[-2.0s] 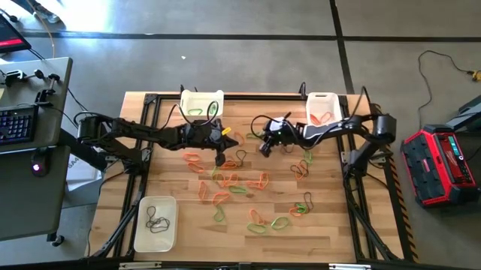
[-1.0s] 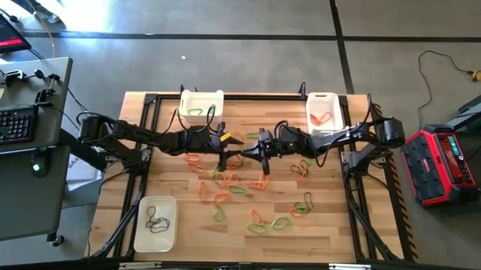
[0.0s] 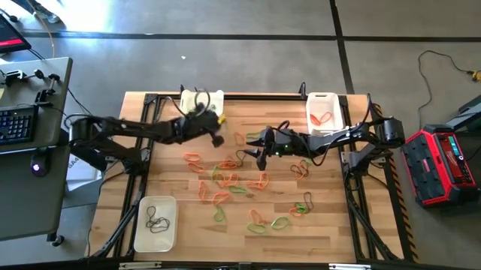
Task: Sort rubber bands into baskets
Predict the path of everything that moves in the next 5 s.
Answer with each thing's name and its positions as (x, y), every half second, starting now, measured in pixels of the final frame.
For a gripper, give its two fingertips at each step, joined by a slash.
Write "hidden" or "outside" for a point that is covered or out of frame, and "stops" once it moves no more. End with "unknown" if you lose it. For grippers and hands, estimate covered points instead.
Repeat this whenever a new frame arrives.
green rubber band: (223, 123) (211, 107) stops
orange rubber band: (192, 157) (192, 157) (192, 157) (192, 157) (192, 157) hidden hidden hidden hidden hidden (244, 148)
robot's left gripper: (224, 119)/(224, 119) (205, 104)/(205, 104) (204, 101)/(207, 104) (217, 114)/(219, 119) (209, 150)/(209, 156) (198, 155)/(199, 163) (196, 152)/(198, 162) (197, 156)/(198, 162) (207, 156)/(208, 156) (235, 147)/(235, 147) (247, 144)/(247, 144)

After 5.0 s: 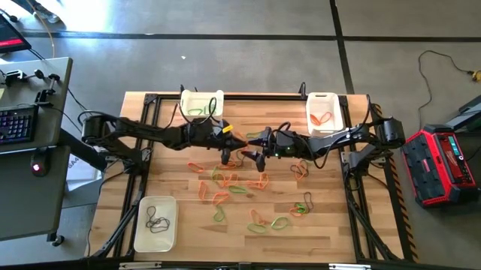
orange rubber band: (244, 148) (247, 147) hidden hidden hidden hidden hidden hidden (322, 116) stops
robot's left gripper: (247, 144)/(247, 144) (248, 142)/(248, 143) (245, 133)/(247, 139) (243, 132)/(245, 138) (243, 134)/(245, 140) (244, 134)/(246, 139) (244, 141)/(244, 141) (237, 145)/(238, 150) (241, 141)/(243, 148) (242, 142)/(243, 145) (248, 140)/(248, 140)
robot's right gripper: (242, 153)/(245, 144) (245, 143)/(246, 143) (266, 130)/(266, 130) (314, 110)/(314, 110) (322, 113)/(322, 113) (319, 114)/(325, 112) (302, 122)/(303, 121) (282, 133)/(284, 132) (279, 133)/(282, 129) (279, 132)/(282, 128) (274, 142)/(277, 137)

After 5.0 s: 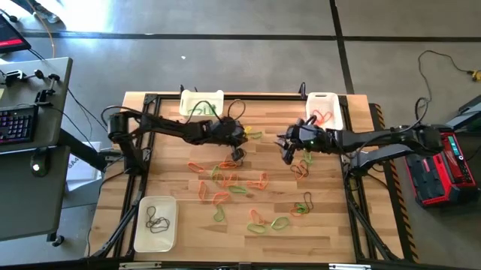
orange rubber band: hidden (259, 147) (262, 147) (266, 143) (288, 128) (315, 117) hidden hidden hidden (318, 119) (318, 119)
robot's left gripper: (248, 140)/(248, 140) (260, 145)/(260, 145) (262, 148)/(262, 148) (261, 143)/(261, 145) (260, 139)/(261, 146) (259, 140)/(260, 147) (256, 143)/(258, 149) (254, 144)/(255, 149) (256, 144)/(256, 144) (255, 144)/(255, 144) (255, 148)/(255, 149)
robot's right gripper: (274, 142)/(277, 137) (267, 148)/(270, 138) (263, 148)/(265, 143) (265, 142)/(265, 142) (291, 127)/(291, 127) (321, 116)/(321, 116) (322, 119)/(327, 119) (313, 114)/(314, 114) (292, 139)/(296, 136) (284, 149)/(291, 146) (283, 151)/(286, 149)

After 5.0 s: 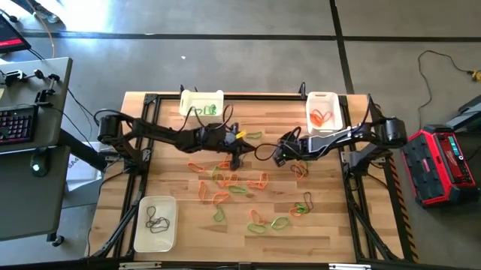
black rubber band: hidden hidden (256, 163) (255, 164) (252, 167) (236, 174) (211, 201) (178, 221) (168, 223) (163, 220) (159, 217)
robot's left gripper: (255, 148)/(255, 149) (247, 154)/(247, 154) (248, 152)/(249, 158) (248, 155)/(250, 163) (251, 162)/(251, 162) (241, 166)/(241, 166) (207, 197)/(207, 197) (170, 220)/(170, 220) (151, 220)/(151, 220) (148, 218)/(148, 218) (159, 213)/(160, 214)
robot's right gripper: (283, 151)/(286, 149) (266, 149)/(267, 149) (253, 155)/(253, 155) (252, 160)/(252, 160) (251, 163)/(252, 161) (251, 157)/(255, 149) stops

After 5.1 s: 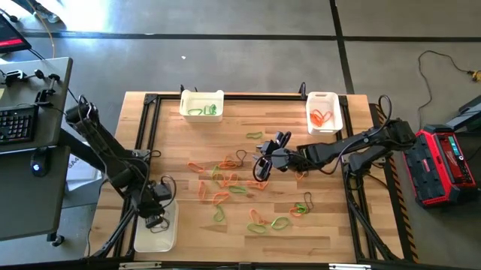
orange rubber band: (196, 167) (196, 167) (196, 167) hidden hidden hidden hidden (228, 158) (230, 157) (232, 150) (233, 146)
robot's left gripper: (162, 213)/(162, 215) (187, 198)/(188, 203) (200, 167)/(201, 170) (201, 164)/(201, 172) (202, 166)/(202, 173) (204, 169)/(204, 169) (214, 162)/(214, 162) (226, 156)/(226, 156) (236, 150)/(236, 150) (236, 142)/(236, 142) (236, 141)/(236, 141)
robot's right gripper: (253, 155)/(257, 148) (253, 155)/(257, 147) (253, 149)/(258, 142) (254, 145)/(259, 138) (255, 139)/(260, 132) (255, 142)/(258, 136) (253, 145)/(253, 145) (258, 148)/(259, 148) (255, 145)/(256, 144) (256, 140)/(258, 137) (251, 145)/(254, 140)

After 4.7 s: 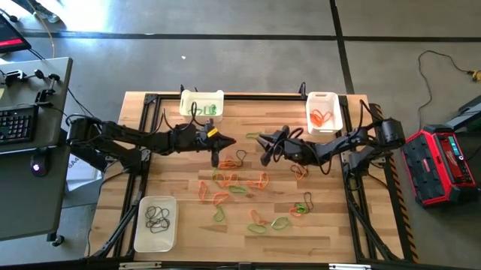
orange rubber band: (232, 146) (233, 147) (235, 152) (236, 156) hidden hidden hidden hidden (319, 117) stops
robot's left gripper: (236, 141)/(236, 141) (236, 141)/(236, 141) (238, 148)/(238, 148) (239, 151)/(239, 152) (238, 146)/(239, 153) (238, 147)/(238, 154) (238, 148)/(238, 155) (238, 148)/(238, 155) (238, 150)/(238, 152) (232, 152)/(232, 154) (227, 159)/(228, 163)
robot's right gripper: (256, 139)/(259, 137) (245, 150)/(249, 141) (237, 158)/(239, 147) (235, 154)/(235, 153) (241, 149)/(241, 149) (285, 114)/(285, 114) (316, 110)/(316, 110) (315, 115)/(319, 114) (302, 116)/(304, 115) (275, 133)/(275, 133) (268, 142)/(270, 138)

